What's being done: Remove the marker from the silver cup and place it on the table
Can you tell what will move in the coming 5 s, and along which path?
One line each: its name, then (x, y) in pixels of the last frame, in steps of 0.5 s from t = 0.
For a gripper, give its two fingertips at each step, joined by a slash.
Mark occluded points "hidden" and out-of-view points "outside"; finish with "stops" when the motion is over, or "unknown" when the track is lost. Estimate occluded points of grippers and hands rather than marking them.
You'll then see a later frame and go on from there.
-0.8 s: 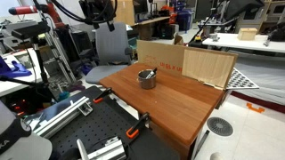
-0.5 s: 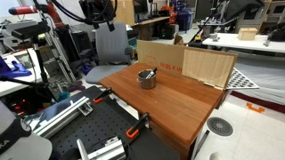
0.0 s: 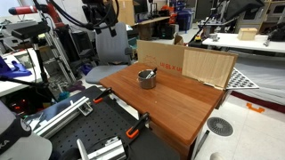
black and white marker: (150, 76) (150, 76) (150, 76) (150, 76) (150, 76) (150, 76) (150, 76) (150, 76) (148, 71) (142, 58) (130, 60)
gripper: (114, 36)/(100, 34) (124, 47)/(111, 43) (140, 55)/(128, 50) (152, 62)/(141, 57) (158, 69)/(148, 62) (159, 74)/(150, 67) (158, 73)/(154, 70) (158, 71)/(155, 70) (157, 65)/(155, 64) (153, 51)/(151, 50) (137, 55)/(135, 54)

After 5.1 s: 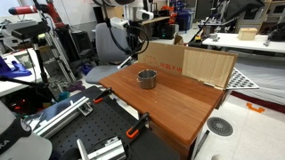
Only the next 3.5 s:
black and white marker: (126, 61) (127, 71) (127, 77) stops
gripper: (136, 57)/(134, 56) (136, 69)/(134, 68) (137, 76)/(135, 75) (138, 78)/(135, 76) (141, 77)/(134, 72) (142, 75)/(135, 70) (144, 64)/(136, 59) (143, 51)/(135, 47)

